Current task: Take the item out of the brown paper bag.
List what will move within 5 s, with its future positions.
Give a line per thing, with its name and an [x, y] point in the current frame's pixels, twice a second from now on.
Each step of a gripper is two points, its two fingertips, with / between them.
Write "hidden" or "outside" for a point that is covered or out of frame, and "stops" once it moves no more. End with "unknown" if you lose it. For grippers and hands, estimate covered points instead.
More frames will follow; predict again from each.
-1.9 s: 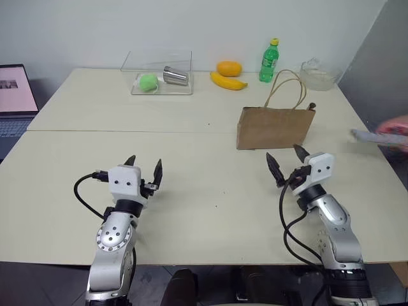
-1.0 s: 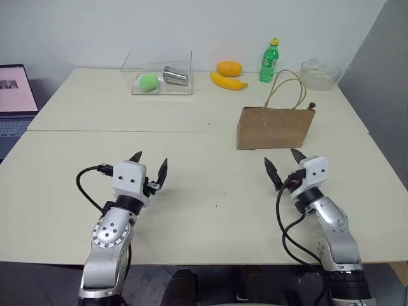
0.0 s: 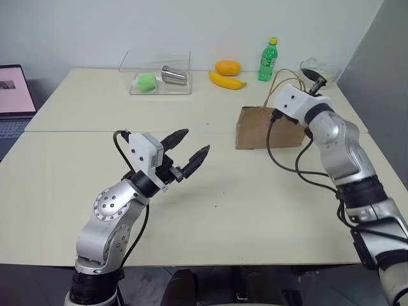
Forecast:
brown paper bag: [275, 124] [274, 124] [270, 119] [241, 111] [215, 122] [209, 129] [208, 130] [211, 124] [223, 118] [219, 120] [219, 123]
left gripper: [189, 129]/[210, 145] [193, 130]/[214, 146] [187, 142]/[208, 157] [178, 154]/[199, 168] [174, 156]/[196, 169] [171, 154]/[194, 168] [169, 149]/[192, 163] [169, 144]/[192, 158] [169, 140]/[193, 155] stops
right gripper: [284, 91]/[302, 69] [284, 81]/[291, 73] [276, 69]/[279, 67] [245, 57]/[248, 55] [207, 68]/[209, 66] [206, 76]/[208, 74] [207, 78]/[209, 75] [209, 68]/[211, 66] [220, 61]/[222, 58] [217, 63]/[219, 60] [215, 66]/[217, 63]

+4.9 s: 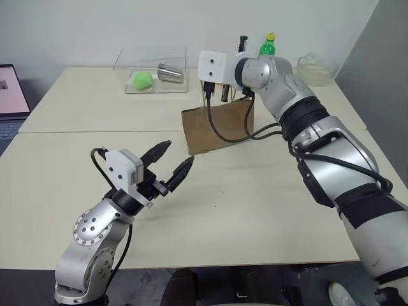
brown paper bag: [218, 123] [223, 120] [222, 125] [223, 128] [224, 132] [225, 134] [225, 134] [225, 134] [225, 134] [228, 134] [229, 139]
left gripper: [171, 141]/[194, 156] [174, 140]/[196, 155] [176, 140]/[198, 155] [171, 139]/[193, 154] [166, 137]/[188, 153] [163, 136]/[185, 153] [163, 135]/[185, 154] [163, 135]/[184, 155] [164, 126]/[178, 138] [175, 100]/[179, 104] [207, 123]/[208, 126]
right gripper: [214, 66]/[216, 64] [216, 65]/[218, 62] [215, 71]/[217, 69] [217, 78]/[220, 73] [219, 85]/[222, 77] [222, 94]/[227, 79] [231, 107]/[241, 86] [240, 121]/[255, 94] [244, 154]/[264, 130] [241, 163]/[264, 140] [244, 171]/[268, 149]

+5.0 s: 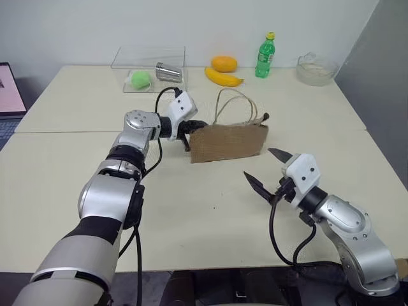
brown paper bag: [229, 139] [237, 171] [235, 170] [236, 169] [237, 169] [236, 168] [238, 161] [239, 153] [241, 147] [241, 154] [241, 160]
red ketchup bottle: hidden hidden hidden hidden hidden hidden hidden hidden [236, 153] [237, 158] [239, 162]
left gripper: [207, 123]/[208, 126] [211, 173]/[212, 176] [207, 174]/[200, 189] [226, 181]/[216, 204] [244, 187]/[233, 214] [246, 201]/[244, 205] [244, 168]/[244, 171] [246, 117]/[246, 120] [248, 83]/[248, 86] [253, 104]/[254, 107] [258, 117]/[259, 120]
right gripper: [244, 171]/[268, 149] [257, 203]/[276, 177] [278, 245]/[288, 210] [273, 244]/[283, 209] [268, 244]/[278, 209] [259, 249]/[270, 214] [240, 233]/[249, 200] [246, 224]/[250, 210] [249, 218]/[250, 215] [269, 218]/[271, 205] [274, 188]/[280, 167]

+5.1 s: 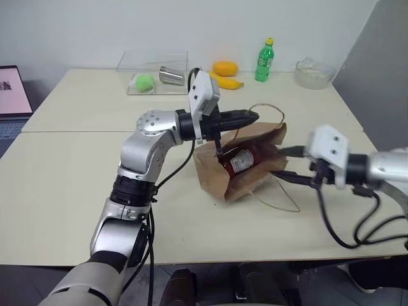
brown paper bag: [241, 161] [242, 159] [242, 158] [241, 158] [241, 156] [238, 161] [238, 160] [238, 157] [236, 158] [234, 156] [231, 154]
red ketchup bottle: [239, 162] [243, 163] [240, 161] [240, 161] [240, 159] [243, 157] [268, 118] [298, 70] [322, 76] [310, 137] [307, 149]
left gripper: [258, 115]/[259, 117] [257, 105]/[258, 107] [251, 96]/[251, 99] [252, 96]/[252, 98] [250, 97]/[251, 100] [248, 96]/[249, 99] [247, 96]/[248, 99] [246, 97]/[247, 99] [244, 98]/[245, 101] [244, 99]/[245, 102] [231, 98]/[232, 101]
right gripper: [270, 172]/[276, 151] [250, 173]/[256, 151] [245, 171]/[247, 150] [240, 172]/[239, 151] [241, 170]/[240, 149] [248, 168]/[246, 146] [263, 133]/[268, 109] [280, 90]/[294, 64] [301, 92]/[317, 69] [304, 149]/[311, 128] [282, 166]/[297, 136]

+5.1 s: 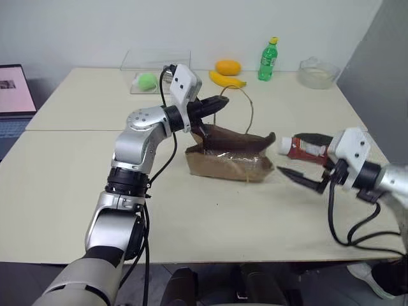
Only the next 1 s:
left gripper: [228, 98]/[229, 101] [204, 92]/[219, 117] [136, 149]/[161, 159]
right gripper: [277, 167]/[294, 135] [250, 166]/[273, 138] [266, 166]/[296, 153]

